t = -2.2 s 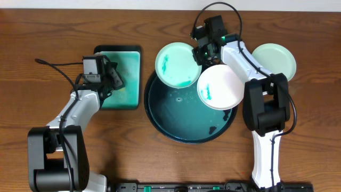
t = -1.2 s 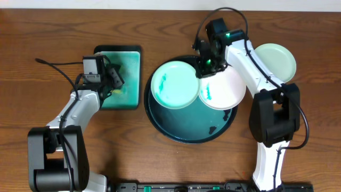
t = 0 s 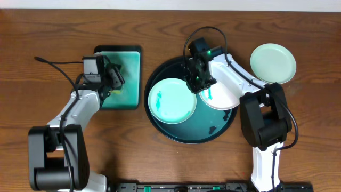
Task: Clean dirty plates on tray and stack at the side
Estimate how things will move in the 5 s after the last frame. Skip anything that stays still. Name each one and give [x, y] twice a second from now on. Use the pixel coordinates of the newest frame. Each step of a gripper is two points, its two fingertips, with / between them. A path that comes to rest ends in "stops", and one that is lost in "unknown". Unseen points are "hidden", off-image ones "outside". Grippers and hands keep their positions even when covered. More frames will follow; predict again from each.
mint green plate: [172, 101] [172, 101] [172, 101] [172, 101] [172, 101] [172, 101] [173, 99] [174, 94] [175, 92] stops
green and yellow sponge: [114, 79] [115, 79] [116, 80] [116, 79] [116, 78] [111, 74] [118, 81] [145, 79] [169, 80] [169, 81] [170, 83]
robot's left gripper: [104, 81]/[118, 74] [106, 83]/[120, 77] [108, 78]/[120, 75] [110, 79]/[121, 77] [116, 77]/[117, 76] [111, 71]/[113, 71] [112, 76]/[114, 75] [147, 77]/[149, 77] [171, 81]/[173, 81] [160, 86]/[162, 86] [166, 78]/[168, 77]
robot's right gripper: [192, 91]/[195, 89] [192, 94]/[194, 94] [192, 95]/[194, 94] [192, 95]/[194, 94] [192, 95]/[194, 94] [192, 94]/[193, 94] [193, 92]/[193, 92] [196, 85]/[196, 85] stops

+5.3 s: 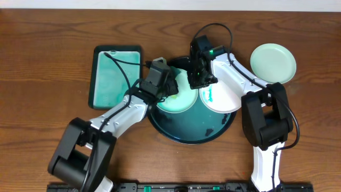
mint green plate: [175, 91] [176, 91] [176, 91] [176, 91] [176, 91] [175, 90] [176, 91] [176, 91] [175, 88] [183, 72] [188, 60]
green and yellow sponge: [170, 84] [172, 88] [172, 90] [173, 90] [167, 88] [160, 84] [175, 86] [167, 88] [144, 70] [129, 75] [120, 78]
robot's left gripper: [172, 82]/[174, 82] [168, 86]/[177, 85] [167, 86]/[174, 86] [170, 90]/[176, 89] [169, 90]/[170, 90] [157, 82]/[158, 81] [175, 86]/[176, 86] [158, 89]/[159, 89] [143, 69]/[144, 69] [120, 74]/[121, 74] [111, 78]/[112, 77]
robot's right gripper: [196, 85]/[196, 85] [197, 86]/[197, 86] [197, 86]/[197, 86] [197, 86]/[197, 86] [197, 86]/[197, 86] [196, 86]/[196, 86] [197, 86]/[197, 86] [197, 86]/[197, 86] [196, 81]/[196, 81] [200, 54]/[200, 54] [189, 41]/[189, 41]

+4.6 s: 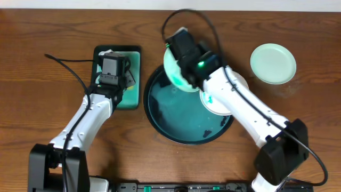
mint green plate: [184, 68] [189, 58] [181, 71] [184, 74] [180, 86] [182, 89] [181, 86] [175, 88] stops
white plate: [224, 92] [224, 92] [224, 92] [224, 92] [225, 94] [226, 98] [225, 103] [224, 105] [222, 108] [221, 110] [221, 111]
green and yellow sponge: [126, 77] [118, 78] [120, 78] [126, 68] [147, 67] [171, 79] [173, 82] [171, 87] [161, 83] [159, 81] [163, 82]
robot's left gripper: [120, 76]/[121, 75] [111, 78]/[112, 77] [113, 78]/[114, 77] [119, 64]/[120, 63] [151, 65]/[152, 65] [173, 80]/[174, 80] [174, 82]/[175, 82] [173, 86]/[174, 86] [154, 85]/[155, 85] [165, 74]/[166, 74] [164, 83]/[165, 83]
robot's right gripper: [200, 51]/[200, 51] [187, 41]/[187, 41] [191, 56]/[191, 56] [205, 62]/[205, 62] [199, 75]/[199, 75] [202, 81]/[202, 81] [198, 72]/[198, 72] [191, 79]/[191, 79] [193, 80]/[193, 80] stops

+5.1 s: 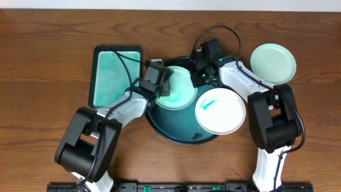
mint green plate: [175, 87] [183, 81] [188, 64] [192, 54] [193, 55] [192, 56] [191, 57] [229, 50] [267, 54] [275, 61] [274, 63]
green and yellow sponge: [164, 83] [132, 66] [117, 71] [116, 80] stops
robot's left gripper: [159, 81]/[160, 81] [123, 53]/[124, 53] [115, 76]/[116, 75] [105, 77]/[113, 73] [95, 70]/[114, 62] stops
robot's right gripper: [195, 80]/[195, 80] [203, 68]/[203, 68] [199, 49]/[199, 49] [197, 41]/[197, 41] [198, 38]/[198, 38] [198, 43]/[198, 43] [194, 48]/[194, 48] [252, 38]/[252, 38] [297, 63]/[297, 63] [291, 62]/[299, 69] [254, 70]/[270, 76]

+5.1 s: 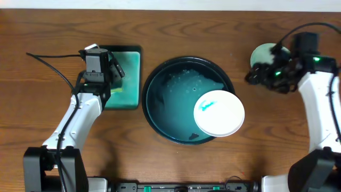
white plate: [219, 113] [219, 113] [219, 113] [214, 113] [208, 112] [203, 92] [195, 96] [188, 98] stops
robot's left gripper: [95, 73]/[114, 64] [95, 73]/[114, 64] [95, 73]/[114, 64] [95, 73]/[114, 64] [95, 73]/[114, 64] [95, 73]/[114, 64] [93, 73]/[113, 65] [92, 71]/[112, 63] [95, 71]/[114, 63] [104, 80]/[118, 73] [109, 75]/[113, 73]
robot's right gripper: [246, 78]/[266, 84] [233, 109]/[255, 116] [229, 118]/[245, 124] [228, 119]/[236, 122] [230, 121]/[230, 121] [226, 94]/[226, 94] [217, 93]/[217, 93] [209, 97]/[209, 97] stops

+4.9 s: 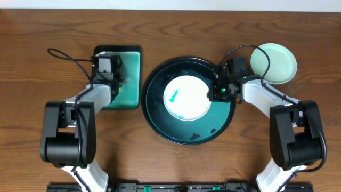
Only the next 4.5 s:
green and yellow sponge: [117, 80] [115, 77] [112, 78] [116, 74] [161, 83] [183, 90] [183, 91] [182, 90] [180, 90] [182, 92]
robot's left gripper: [106, 77]/[115, 74] [108, 70]/[110, 70] [106, 74]/[108, 73] [114, 67]/[116, 67] [163, 80]/[164, 80] [183, 84]/[185, 84] [183, 87]/[184, 87] [168, 80]/[170, 81] [192, 92]/[194, 92] [179, 89]/[180, 90]

